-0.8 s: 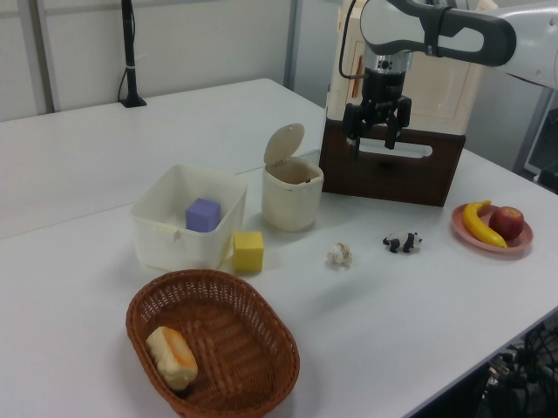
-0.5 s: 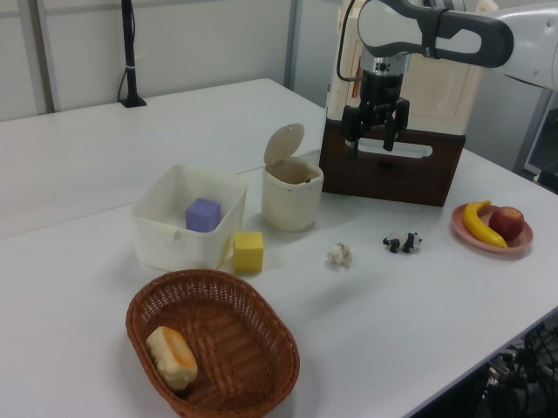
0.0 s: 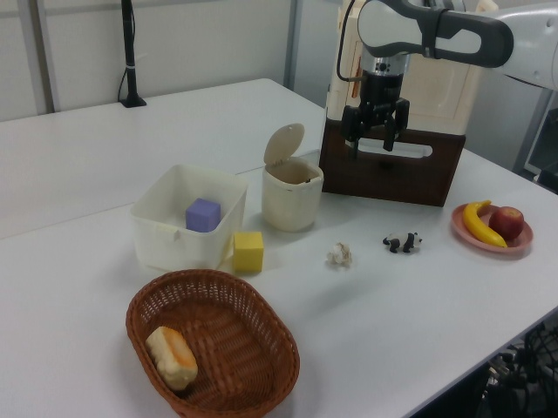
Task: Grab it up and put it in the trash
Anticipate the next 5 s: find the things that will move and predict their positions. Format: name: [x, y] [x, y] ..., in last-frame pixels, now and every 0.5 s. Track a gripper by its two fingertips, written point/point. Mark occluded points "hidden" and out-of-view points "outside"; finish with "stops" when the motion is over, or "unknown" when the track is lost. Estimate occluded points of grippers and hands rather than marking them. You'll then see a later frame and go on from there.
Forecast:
crumpled white paper ball: [339, 254] [339, 254] [339, 254] [339, 254] [339, 254] [339, 254] [339, 253] [336, 236] [327, 186] [312, 164] hidden
gripper: [387, 150]/[353, 157] [388, 150]/[355, 157] [386, 155]/[354, 163] [375, 198]/[346, 208] [364, 226]/[336, 238] [360, 239]/[333, 253] [352, 253]/[332, 264] [341, 245]/[331, 250] [332, 184]/[322, 188] [316, 157]/[304, 160] [323, 147]/[290, 154]

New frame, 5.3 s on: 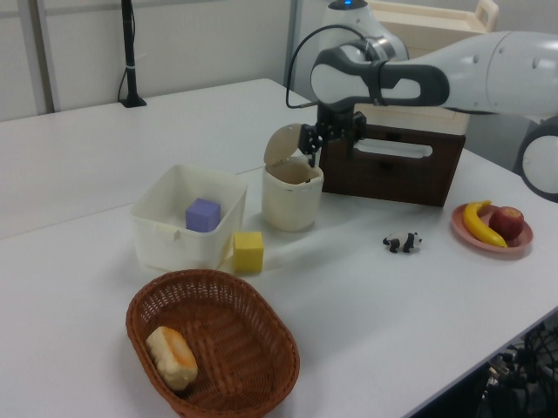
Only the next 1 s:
gripper: [347, 156]/[313, 165] [364, 161]/[330, 170] [375, 157]/[343, 166]

